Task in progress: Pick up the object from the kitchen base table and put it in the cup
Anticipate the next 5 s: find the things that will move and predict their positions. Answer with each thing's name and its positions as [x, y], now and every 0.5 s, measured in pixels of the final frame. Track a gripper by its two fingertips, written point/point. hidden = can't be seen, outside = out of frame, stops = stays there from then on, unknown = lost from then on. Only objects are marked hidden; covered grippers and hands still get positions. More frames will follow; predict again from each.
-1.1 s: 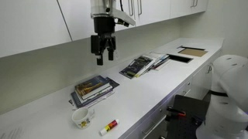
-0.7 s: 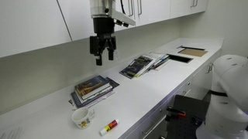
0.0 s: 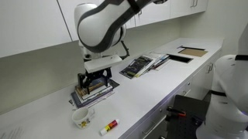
red and yellow glue stick: [109, 127] [109, 127] [109, 127] [109, 127] [109, 127] [109, 127] [107, 127] [98, 120] [90, 110] hidden hidden
gripper: [105, 85]/[89, 92] [109, 97]/[92, 102] [111, 102]/[95, 103] [112, 102]/[96, 103] [113, 115]/[100, 112] [114, 126]/[103, 123] [109, 128]/[104, 126] [103, 122]/[99, 121] [94, 107]/[89, 107] [84, 99]/[80, 99] [77, 107]/[72, 108]

